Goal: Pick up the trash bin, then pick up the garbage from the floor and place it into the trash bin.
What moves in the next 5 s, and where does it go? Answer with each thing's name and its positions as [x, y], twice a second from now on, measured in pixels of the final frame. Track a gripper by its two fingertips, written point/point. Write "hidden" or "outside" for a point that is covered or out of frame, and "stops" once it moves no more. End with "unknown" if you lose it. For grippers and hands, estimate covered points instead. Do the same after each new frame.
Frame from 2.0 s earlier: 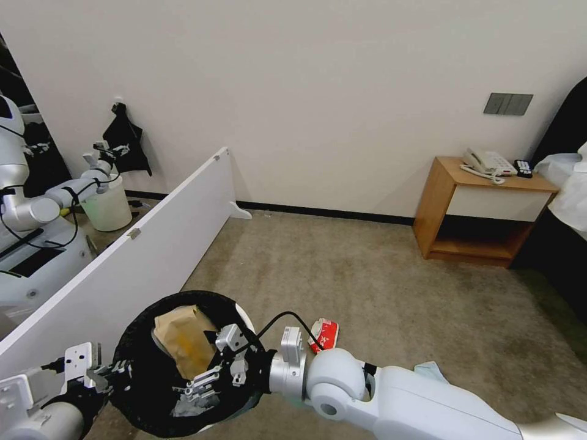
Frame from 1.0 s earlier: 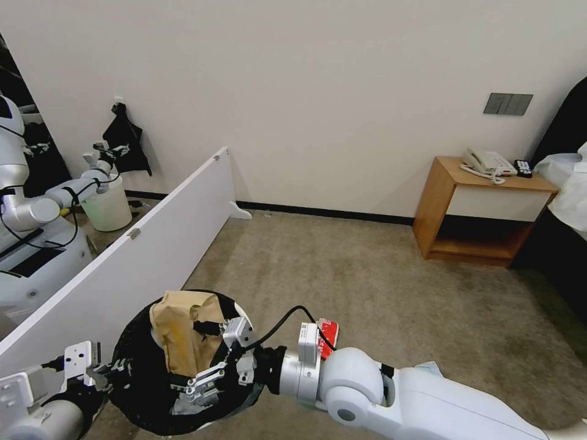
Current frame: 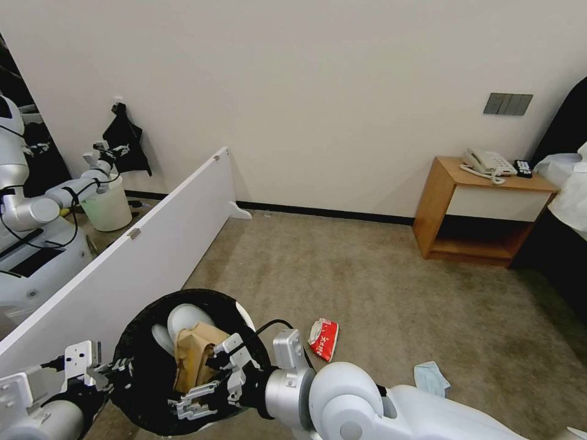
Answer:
brown paper bag: [202, 358] [205, 360] [205, 362] [206, 365] [206, 367] [205, 370] [204, 373] stops
light blue face mask: [431, 380] [431, 380] [431, 380] [431, 380] [431, 380] [431, 380] [431, 380] [431, 380] [422, 375] [417, 373] [417, 373]
crushed red paper cup: [324, 339] [324, 339] [324, 339] [324, 339] [324, 339] [324, 339] [324, 339] [324, 339] [316, 338] stops
robot's left gripper: [133, 354]/[135, 354] [127, 351]/[129, 350] [123, 348]/[125, 347] [122, 349]/[123, 349] [126, 351]/[127, 350] [129, 351]/[130, 350] [123, 359]/[125, 359] stops
robot's right gripper: [207, 365]/[163, 398] [219, 369]/[176, 403] [229, 367]/[186, 402] [239, 345]/[199, 381] [331, 238]/[294, 256] [475, 253]/[425, 264] [531, 314]/[471, 310] [537, 328]/[475, 323] [525, 329]/[466, 326] [504, 329]/[448, 330] [491, 332]/[438, 336]

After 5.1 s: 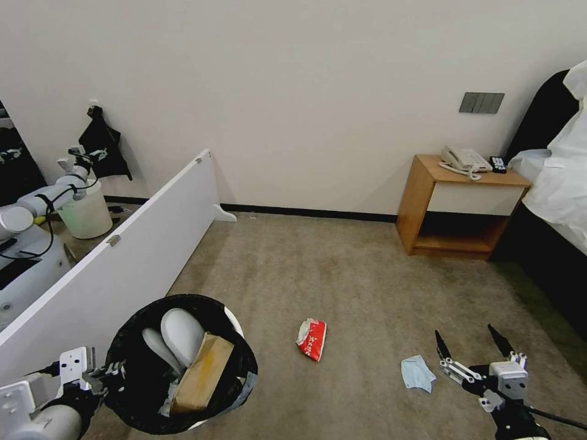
light blue face mask: [417, 373] [419, 379] [422, 387] [425, 393] [427, 397] [428, 400] [424, 398] stops
crushed red paper cup: [312, 339] [312, 343] [313, 350] [313, 355] [313, 358] [313, 361] [309, 361] stops

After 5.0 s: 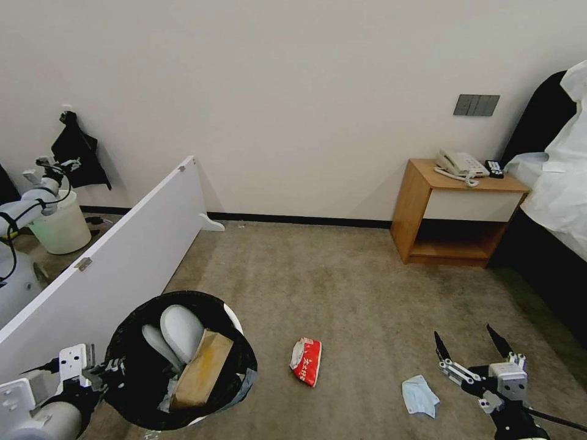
light blue face mask: [420, 396] [420, 396] [420, 396] [421, 401] [425, 410] stops
crushed red paper cup: [306, 361] [306, 361] [306, 361] [306, 365] [307, 372] stops
robot's right gripper: [490, 331]/[437, 336] [489, 332]/[437, 336] [488, 332]/[436, 336] [489, 332]/[436, 336] [488, 331]/[436, 336] [505, 345]/[452, 343] [483, 380]/[440, 379] [454, 394]/[417, 393] [441, 406]/[406, 404] stops

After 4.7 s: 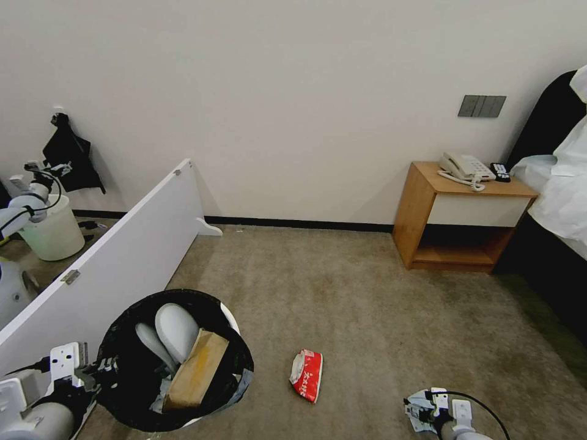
light blue face mask: [426, 413] [426, 413] [426, 413] [427, 413] [431, 405] [439, 332] [315, 250] [193, 250] [163, 308] [172, 350] [163, 368]
robot's right gripper: [440, 405]/[405, 402] [443, 410]/[408, 406] [440, 412]/[410, 408] [430, 411]/[418, 410] [430, 405]/[430, 405] [449, 339]/[449, 339] [314, 229]/[314, 229] [166, 244]/[166, 244] [158, 313]/[158, 313] [173, 354]/[172, 354] [166, 372]/[166, 372]

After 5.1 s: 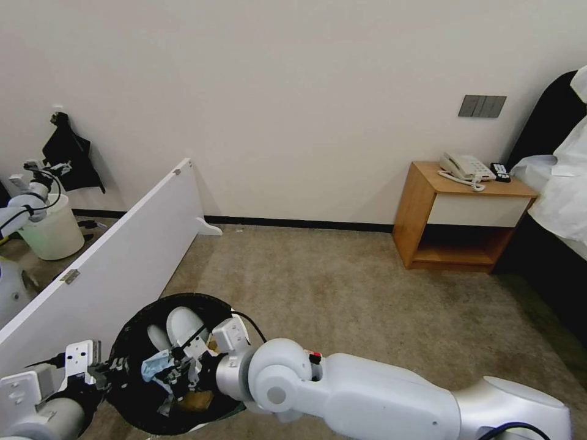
white trash bin with black liner: [184, 364] [187, 365] [185, 364] [183, 363] [176, 362] [169, 361] [165, 359] [165, 358] [164, 358] stops
brown paper bag: [205, 373] [206, 374] [205, 373] [203, 372] [197, 371] [190, 371] [187, 368] [187, 366] [186, 367] stops
light blue face mask: [160, 370] [157, 371] [154, 380] [151, 384] [146, 384] [139, 384] [135, 382] [136, 381] [134, 382] stops
robot's left gripper: [126, 353]/[128, 353] [130, 354]/[131, 354] [128, 354]/[129, 354] [127, 353]/[128, 353] [120, 356]/[121, 355] [109, 355]/[111, 354] [106, 353]/[108, 353] [108, 351]/[110, 350] [105, 353]/[107, 352] stops
robot's right gripper: [162, 376]/[162, 376] [163, 370]/[154, 377] [172, 349]/[137, 377] [184, 345]/[139, 383] [191, 298]/[146, 329] [278, 231]/[242, 238] [338, 251]/[305, 253] [330, 308]/[298, 306] [324, 330]/[294, 327] [320, 339]/[290, 336] [320, 354]/[291, 350]

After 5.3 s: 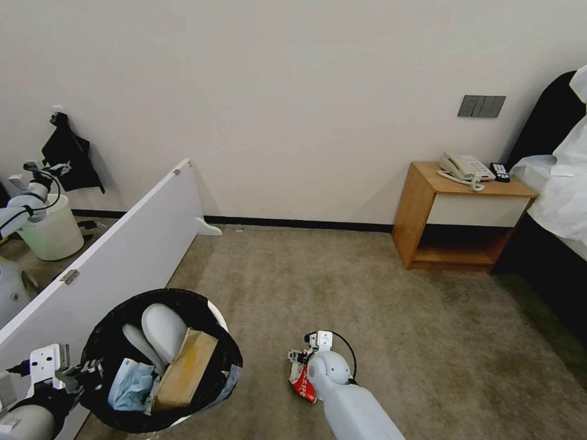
crushed red paper cup: [307, 375] [307, 375] [304, 376] [296, 377] [288, 378] stops
robot's right gripper: [321, 358]/[292, 353] [323, 363]/[294, 358] [323, 374]/[295, 369] [310, 375]/[296, 373] [297, 373]/[297, 373] [300, 374]/[300, 374] [296, 369]/[296, 369] [290, 361]/[273, 361] [294, 367]/[262, 367] [299, 367]/[269, 366] [299, 369]/[269, 369]

